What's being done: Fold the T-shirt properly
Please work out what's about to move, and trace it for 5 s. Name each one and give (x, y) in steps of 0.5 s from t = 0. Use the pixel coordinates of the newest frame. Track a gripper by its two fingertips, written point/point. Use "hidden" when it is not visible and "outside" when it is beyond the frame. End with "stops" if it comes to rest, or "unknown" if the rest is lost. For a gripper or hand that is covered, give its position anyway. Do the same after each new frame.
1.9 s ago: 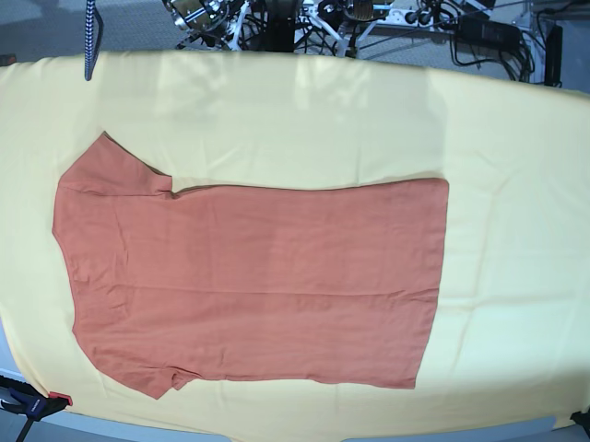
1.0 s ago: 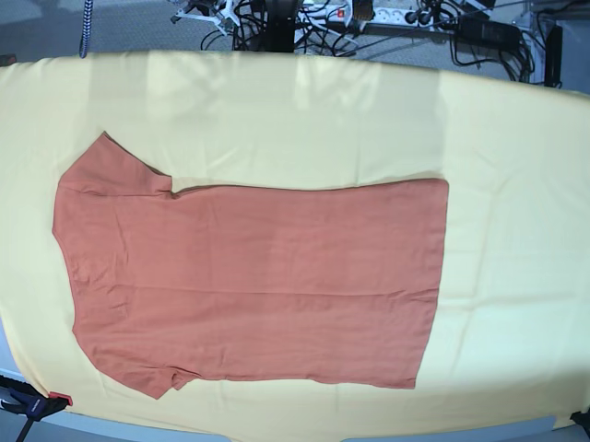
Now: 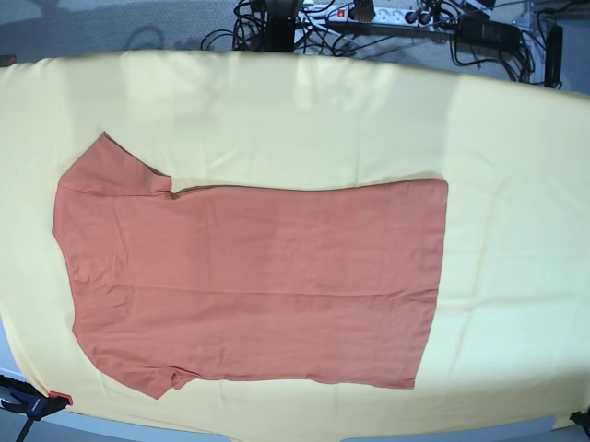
salmon-red T-shirt: (245, 276) (245, 276) (245, 276) (245, 276) (245, 276) (245, 276) (245, 276) (245, 277) (244, 280) (253, 227) (261, 187)
robot's left gripper: outside outside (464, 55)/(464, 55) (460, 143)/(460, 143) (461, 184)/(444, 146) (433, 212)/(425, 174) (429, 224)/(421, 187) (417, 206)/(416, 202) (430, 213)/(430, 211) (446, 143)/(445, 141) (446, 76)/(446, 73)
robot's right gripper: outside outside (106, 28)/(104, 29) (117, 116)/(115, 117) (156, 116)/(136, 134) (148, 127)/(128, 144) (138, 140)/(114, 161) (124, 142)/(103, 161) (100, 153)/(98, 155) (110, 85)/(109, 87) (116, 38)/(114, 40)

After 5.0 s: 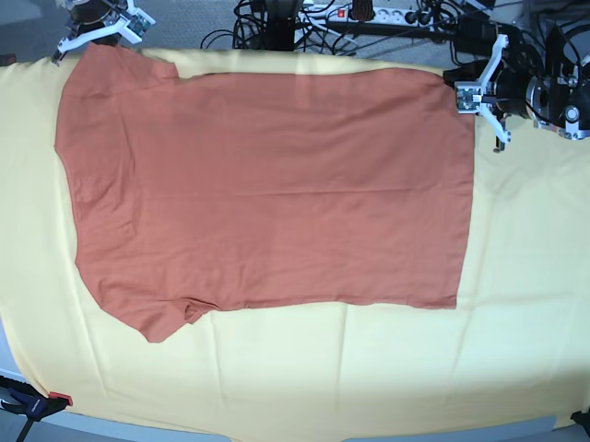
salmon-red T-shirt: (261, 187) (255, 175) (256, 174) (256, 180) (257, 194) (258, 206) (257, 208) stops
robot's left gripper: (446, 76)/(446, 73) (448, 78)/(448, 75) (459, 76)/(459, 73) (445, 111)/(446, 108) (435, 183)/(434, 181) (433, 186)/(432, 184) (439, 192)/(438, 189) (477, 244)/(452, 220) (515, 285)/(493, 283) (455, 297)/(437, 302) (413, 290)/(413, 290)
robot's right gripper: (116, 38)/(114, 40) (99, 34)/(97, 36) (94, 43)/(92, 45) (104, 93)/(102, 95) (121, 140)/(120, 142) (95, 180)/(93, 181) (100, 176)/(97, 179) (87, 192)/(60, 208) (90, 189)/(62, 204) (94, 186)/(66, 202) (101, 215)/(72, 229)

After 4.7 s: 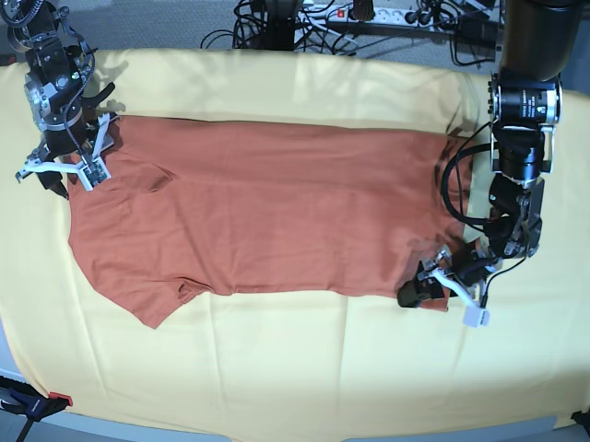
robot's left gripper: (419, 292)/(400, 293) (420, 290)/(419, 290) (421, 288)/(420, 288) (423, 287)/(422, 287) (421, 287)/(421, 287) (424, 286)/(423, 286) (422, 287)/(422, 286) (411, 303)/(411, 303) (403, 271)/(403, 270) (424, 279)/(424, 278) (424, 287)/(423, 286)
robot's right gripper: (98, 183)/(70, 199) (96, 251)/(68, 259) (93, 291)/(69, 290) (84, 317)/(63, 313) (113, 296)/(92, 291) (90, 296)/(88, 296) (109, 296)/(107, 296) (88, 295)/(86, 294) (88, 290)/(86, 290) (88, 290)/(86, 290) (89, 283)/(86, 284)

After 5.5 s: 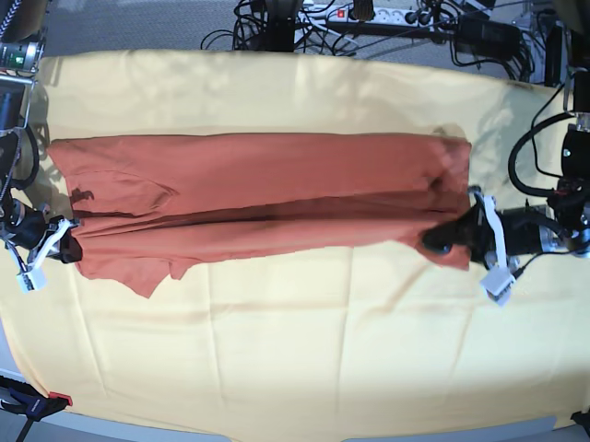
salmon-red T-shirt: (253, 199) (239, 190) (235, 188) (235, 188) (234, 188) (237, 187) (258, 179) (263, 179) (265, 179) stops
robot's left gripper: (427, 242)/(426, 241) (422, 191)/(420, 188) (434, 196)/(421, 178) (435, 197)/(422, 178) (435, 197)/(422, 178) (435, 197)/(422, 178) (439, 196)/(427, 178) (461, 198)/(448, 180) (489, 235)/(474, 218) (559, 240)/(542, 235) (519, 188)/(503, 186)
robot's right gripper: (81, 268)/(79, 268) (91, 265)/(69, 269) (125, 277)/(98, 283) (144, 278)/(113, 281) (155, 278)/(153, 278) (143, 259)/(141, 260) (122, 198)/(120, 199) (116, 167)/(105, 178) (96, 215)/(76, 237) (123, 206)/(122, 207) (122, 190)/(120, 190)

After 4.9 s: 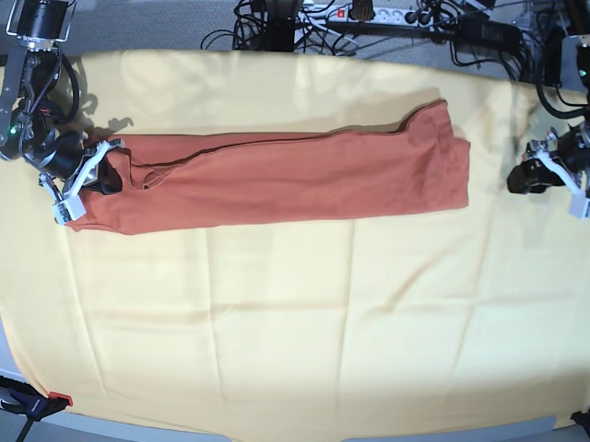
salmon-red T-shirt: (268, 179) (268, 179) (265, 179) (266, 180) (263, 184) (246, 185) (214, 186) (205, 185) stops
robot's left gripper: (529, 191)/(512, 189) (483, 180)/(467, 178) (444, 180)/(429, 175) (448, 193)/(445, 192) (436, 205)/(435, 204) (377, 232)/(376, 230) (270, 223)/(268, 221) (256, 222)/(242, 208) (271, 211)/(271, 211) (326, 196)/(326, 195) (369, 201)/(368, 201)
robot's right gripper: (122, 190)/(121, 190) (122, 189)/(121, 190) (122, 189)/(121, 190) (126, 192)/(125, 192) (127, 192)/(126, 192) (127, 191)/(126, 191) (128, 189)/(127, 189) (131, 188)/(124, 191) (121, 227)/(107, 233) (50, 206)/(24, 206) (81, 181)/(65, 176)

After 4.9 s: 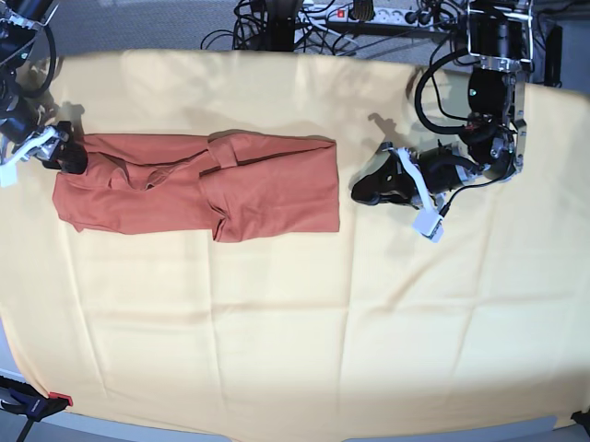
salmon-red T-shirt: (202, 185) (202, 185) (180, 186) (167, 187) (192, 189) (221, 187) (227, 189) (231, 191) stops
robot's left gripper: (358, 197)/(358, 197) (384, 211)/(384, 211) (390, 212)/(389, 212) (400, 212)/(400, 212) (401, 212)/(400, 212) (401, 212)/(400, 212) (401, 208)/(400, 208) (328, 162)/(328, 162) (251, 118)/(251, 118) (243, 148)/(243, 147) (272, 172)/(272, 172)
robot's right gripper: (81, 179)/(63, 175) (95, 187)/(84, 181) (105, 187)/(103, 187) (75, 208)/(72, 209) (167, 212)/(164, 214) (284, 183)/(255, 212) (274, 213)/(244, 248) (192, 261)/(191, 262) (189, 265)/(188, 266) (200, 240)/(199, 241) (203, 199)/(202, 200)

